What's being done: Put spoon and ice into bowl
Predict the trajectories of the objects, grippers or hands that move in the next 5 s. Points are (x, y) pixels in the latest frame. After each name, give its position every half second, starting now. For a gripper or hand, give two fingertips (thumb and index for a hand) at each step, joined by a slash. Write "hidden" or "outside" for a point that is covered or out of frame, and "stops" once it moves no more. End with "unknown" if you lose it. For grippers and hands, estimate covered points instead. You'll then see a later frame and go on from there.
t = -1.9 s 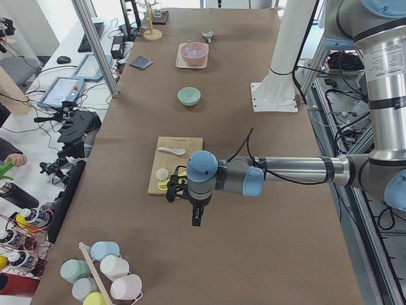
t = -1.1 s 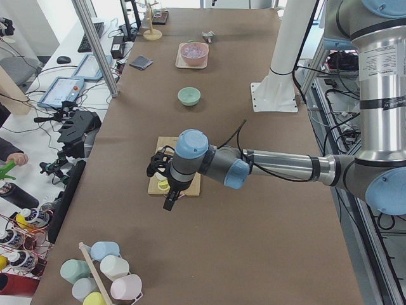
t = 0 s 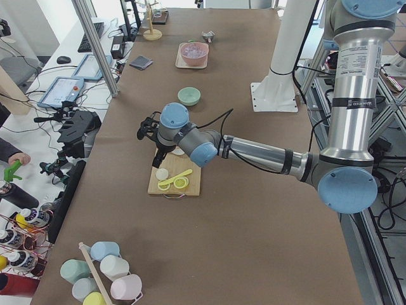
white spoon: (173, 151) (173, 151) (173, 151) (173, 151) (173, 151) (172, 146) (172, 141) (171, 134) (172, 117) (185, 98) (185, 98)
green-handled tool: (11, 172) (13, 172) (16, 172) (18, 173) (21, 173) (22, 174) (24, 175) (25, 175) (26, 176) (31, 178) (30, 178)
human hand: (10, 163)/(21, 164) (11, 163)/(23, 165) (13, 164)/(25, 165) (15, 164)/(28, 165) (18, 165)/(31, 165) (19, 165)/(32, 165) (20, 165)/(33, 164) (20, 165)/(34, 164) (21, 165)/(35, 164) (29, 166)/(36, 165) (27, 167)/(36, 166)
robot's left gripper: (157, 165)/(167, 147) (161, 155)/(169, 140) (160, 156)/(167, 142) (163, 153)/(169, 142) (165, 153)/(170, 145) (166, 153)/(169, 147) (167, 148)/(168, 146) (166, 127)/(166, 124) (174, 107)/(173, 104) (184, 99)/(183, 96) (187, 96)/(186, 89)
robot's right gripper: (199, 8)/(196, 4) (196, 19)/(195, 14) (196, 28)/(196, 22) (196, 30)/(196, 23) (196, 30)/(196, 24) (196, 31)/(196, 24) (196, 31)/(196, 24) (196, 31)/(196, 24) (194, 34)/(196, 29) (194, 39)/(197, 33) (194, 40)/(197, 35)

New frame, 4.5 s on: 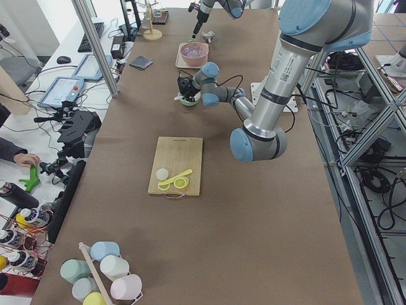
clear ice cube: (193, 52) (193, 52) (193, 52) (193, 52) (193, 52) (193, 52) (193, 53) (191, 55) (189, 57) (189, 65) (191, 78)
green-handled tool: (31, 179) (30, 178) (28, 177) (18, 175) (14, 173) (11, 172) (9, 172) stops
human hand: (29, 166)/(36, 165) (27, 167)/(36, 166) (25, 167)/(35, 166) (16, 167)/(27, 166) (14, 165)/(24, 165) (13, 163)/(21, 165) (13, 163)/(20, 165) (11, 162)/(18, 165) stops
robot's left gripper: (184, 99)/(183, 96) (187, 96)/(186, 89) (182, 108)/(184, 95) (175, 121)/(179, 108) (175, 122)/(179, 109) (175, 123)/(179, 109) (175, 123)/(179, 110) (175, 123)/(179, 109) (166, 132)/(173, 119) (150, 160)/(162, 145) (152, 171)/(164, 154)
robot's right gripper: (194, 39)/(197, 33) (194, 41)/(197, 35) (194, 48)/(197, 41) (195, 51)/(196, 46) (195, 52)/(196, 49) (194, 53)/(195, 49) (194, 54)/(195, 50) (193, 53)/(193, 50) (189, 54)/(189, 52) (189, 65)/(190, 62) (189, 81)/(190, 78)

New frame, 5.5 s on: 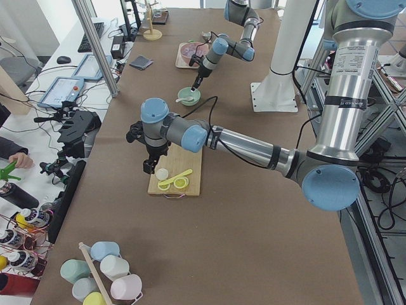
robot's left gripper: (153, 172)/(164, 156) (156, 178)/(167, 161) (166, 206)/(175, 187) (185, 217)/(192, 196) (190, 220)/(198, 199) (192, 222)/(200, 201) (193, 223)/(201, 202) (193, 224)/(201, 202) (192, 223)/(200, 202) stops
robot's right gripper: (192, 91)/(193, 88) (188, 91)/(191, 85) (178, 81)/(182, 74) (175, 64)/(178, 56) (185, 40)/(185, 32) (199, 19)/(197, 11) (215, 6)/outside (221, 7)/outside (222, 9)/(220, 3) stops

